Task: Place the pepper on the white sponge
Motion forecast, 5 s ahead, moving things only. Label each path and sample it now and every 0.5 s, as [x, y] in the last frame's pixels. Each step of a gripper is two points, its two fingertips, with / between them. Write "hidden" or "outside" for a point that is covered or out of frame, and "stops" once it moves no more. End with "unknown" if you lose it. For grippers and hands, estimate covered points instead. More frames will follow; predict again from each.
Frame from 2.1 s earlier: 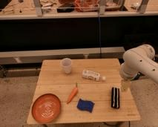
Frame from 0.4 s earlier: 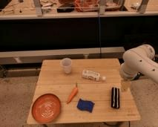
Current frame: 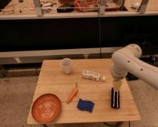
robot's right gripper: [116, 92]/[110, 74] [111, 92]/[103, 74] [103, 91]/[94, 75] [96, 91]/[86, 76] [91, 91]/[80, 77] [89, 90]/[76, 78] [86, 90]/[73, 80] [85, 91]/[71, 81] [84, 91]/[69, 82] [83, 91]/[68, 84] [83, 92]/[68, 85]

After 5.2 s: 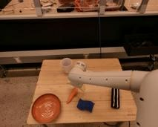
robot's right gripper: [83, 92]/[68, 86] [83, 93]/[68, 87] [82, 94]/[68, 88] [82, 94]/[68, 88] [82, 95]/[68, 88] [82, 96]/[68, 88] [81, 97]/[68, 88] [81, 98]/[68, 89] [81, 99]/[68, 90] [80, 100]/[67, 91] [79, 101]/[66, 92]

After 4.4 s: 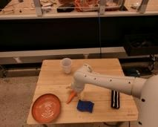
robot's right gripper: [80, 100]/[67, 91] [79, 101]/[66, 92] [79, 101]/[66, 92] [79, 101]/[65, 93] [79, 101]/[65, 93] [79, 101]/[65, 94] stops

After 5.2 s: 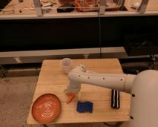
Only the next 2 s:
orange carrot: [73, 94] [74, 95] [75, 94] [79, 94] [81, 95]
robot's right gripper: [78, 101]/[65, 95] [74, 99]/[68, 96] [75, 97]/[74, 97] [79, 97]/[78, 97] [82, 99]/[77, 97]

